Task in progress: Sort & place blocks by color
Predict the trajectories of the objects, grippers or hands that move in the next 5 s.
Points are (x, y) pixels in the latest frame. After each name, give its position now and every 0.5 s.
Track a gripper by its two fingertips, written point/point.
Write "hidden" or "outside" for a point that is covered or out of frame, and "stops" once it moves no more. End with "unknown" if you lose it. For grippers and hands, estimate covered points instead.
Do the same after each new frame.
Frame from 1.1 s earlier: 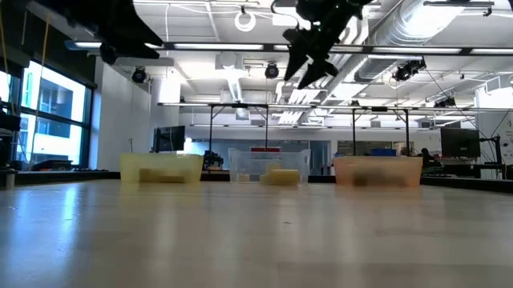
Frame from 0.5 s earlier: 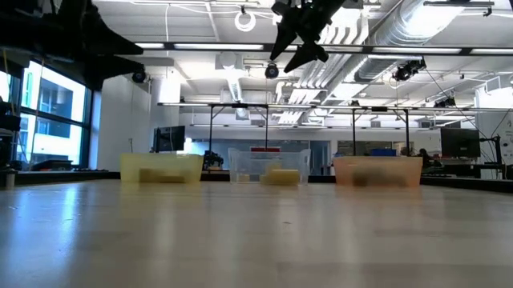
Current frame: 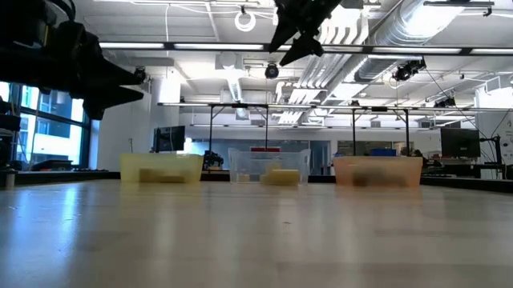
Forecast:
robot's right gripper: (269, 54)/(280, 66) (309, 14)/(314, 28) (366, 19)/(367, 39) (390, 53)/(385, 76) (401, 62)/(393, 85) (408, 68)/(397, 91) (404, 73)/(394, 94) stops

